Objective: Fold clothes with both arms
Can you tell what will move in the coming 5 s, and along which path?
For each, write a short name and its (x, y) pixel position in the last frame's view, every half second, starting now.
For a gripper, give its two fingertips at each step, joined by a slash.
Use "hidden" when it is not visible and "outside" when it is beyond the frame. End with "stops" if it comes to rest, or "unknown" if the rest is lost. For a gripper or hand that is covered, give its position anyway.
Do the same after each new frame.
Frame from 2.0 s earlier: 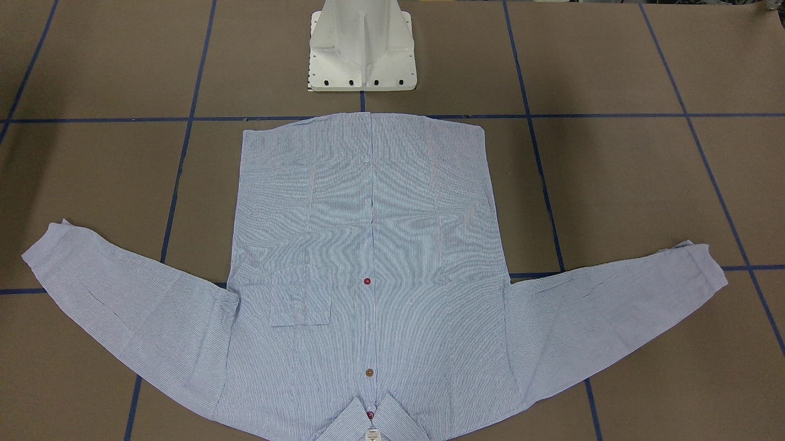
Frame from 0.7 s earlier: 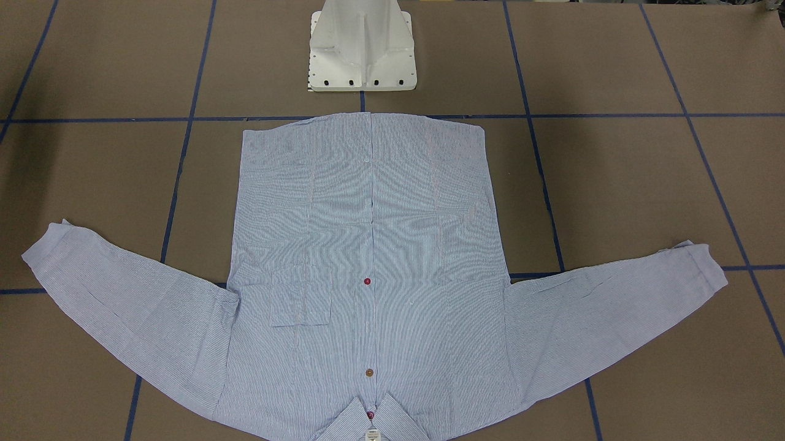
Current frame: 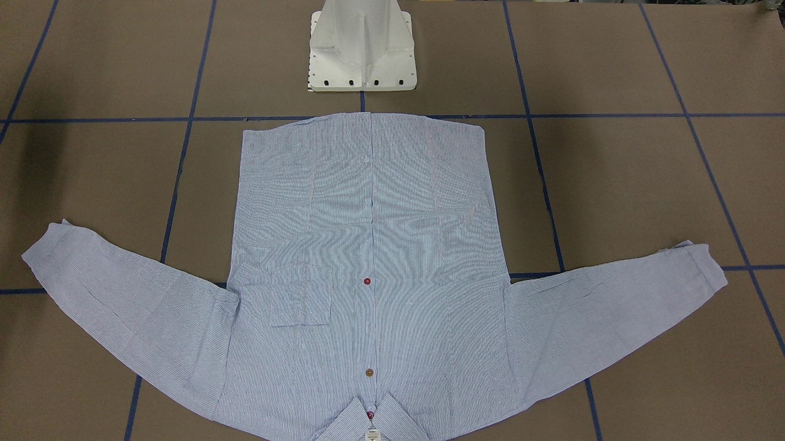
robot's right gripper: outside (1, 219)/outside (45, 240)/outside (70, 238)/(26, 246) (70, 236)/(27, 242) (67, 234)/(26, 240) (64, 236)/(35, 240) (63, 238)/(42, 241) (60, 238)/(48, 240) (60, 237)/(45, 239) (60, 241)/(39, 244)

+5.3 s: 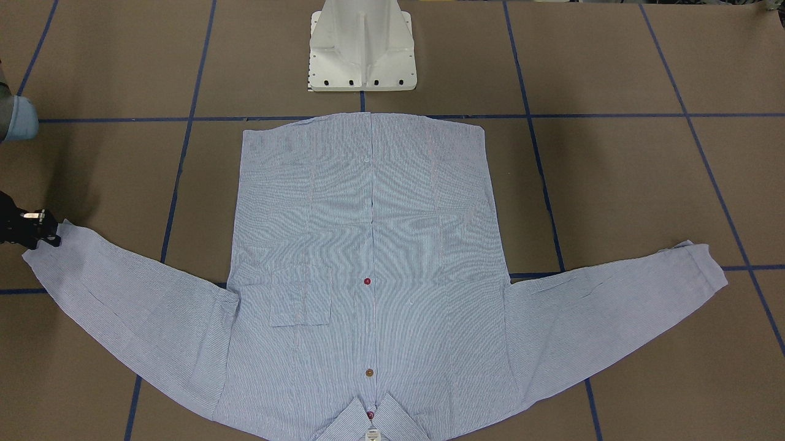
robot's right gripper: (56, 245)/(33, 248) (47, 253)/(23, 257) (47, 256)/(19, 261) (49, 256)/(16, 261) (51, 254)/(14, 260) (50, 254)/(13, 260) (49, 254)/(14, 259) (49, 255)/(23, 259) (48, 255)/(32, 257) (47, 258)/(45, 258) (40, 253)/(38, 254)

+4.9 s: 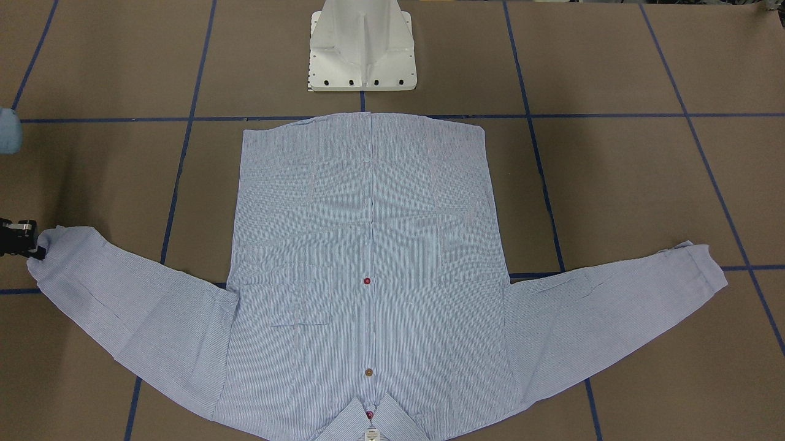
light blue striped shirt: (370, 294) (368, 293) (370, 291) (387, 291) (405, 290) stops
robot's right gripper: (43, 256)/(41, 256) (34, 241)/(32, 242) (58, 225)/(56, 226) (142, 226)/(140, 228) (226, 272)/(224, 274) (298, 279)/(296, 281) (357, 276)/(355, 278) (376, 277)/(374, 279) (395, 288)/(393, 289) (418, 297)/(416, 298) (431, 302)/(429, 303)

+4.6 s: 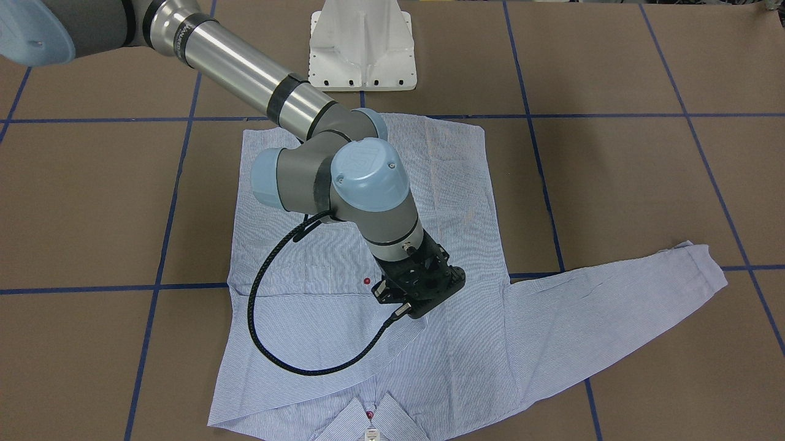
robot's left gripper: outside outside outside outside outside outside/(783, 202) (766, 223)/(733, 232) (726, 234)/(700, 246) (717, 241)/(691, 253) (713, 247)/(688, 259) (708, 249)/(687, 259)
robot's right gripper: (421, 298)/(419, 299) (432, 303)/(430, 304) (442, 301)/(437, 304) (472, 284)/(433, 305) (478, 270)/(432, 291) (433, 245)/(381, 259) (362, 223)/(304, 231) (327, 213)/(268, 221) stops

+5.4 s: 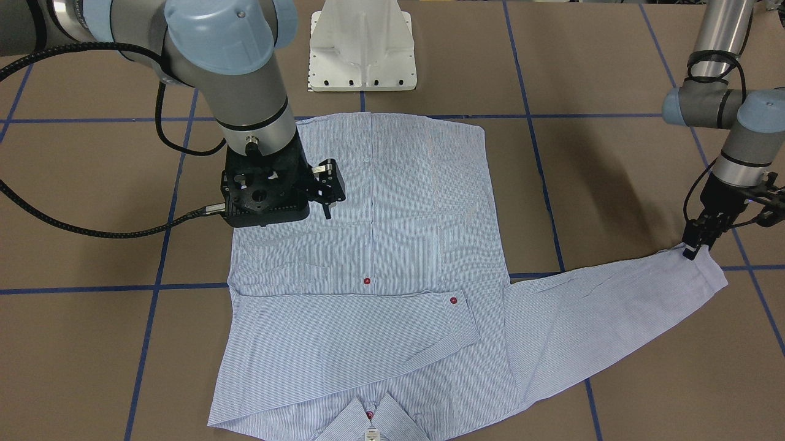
light blue striped shirt: (410, 289) (410, 289) (410, 289) (410, 289) (411, 289) (411, 289) (411, 288) (408, 287) (401, 285) (386, 283) (377, 282)
robot's left gripper: (703, 252)/(688, 259) (703, 252)/(688, 259) (700, 254)/(689, 259) (698, 253)/(688, 257) (698, 252)/(688, 257) (695, 254)/(691, 255) (682, 249)/(681, 249) (659, 228)/(658, 229) (626, 213)/(624, 213) (578, 232)/(575, 232) (504, 237)/(502, 237)
robot's right gripper: (326, 215)/(267, 222) (327, 215)/(268, 222) (325, 216)/(267, 224) (323, 219)/(265, 227) (322, 219)/(265, 227) (323, 219)/(265, 227) (319, 220)/(261, 227) (294, 217)/(237, 223) (244, 212)/(187, 216) (192, 205)/(134, 208) (159, 203)/(101, 207)

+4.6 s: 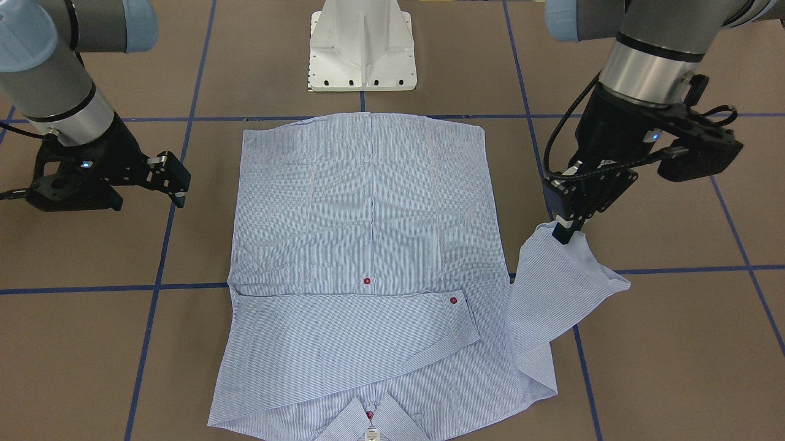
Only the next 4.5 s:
light blue striped shirt: (384, 283) (375, 282) (367, 281) stops
robot's left gripper: (567, 238)/(564, 239) (488, 231)/(486, 232) (434, 214)/(431, 214) (428, 222)/(426, 222) (390, 230)/(388, 230) (357, 226)/(354, 226) (337, 214)/(335, 213) (336, 218)/(334, 217) (324, 214)/(322, 213) (316, 204)/(314, 203)
robot's right gripper: (183, 204)/(126, 207) (158, 204)/(101, 207) (157, 207)/(100, 210) (158, 208)/(101, 211) (160, 210)/(103, 213) (161, 209)/(104, 212) (162, 208)/(106, 211) (168, 203)/(113, 207) stops

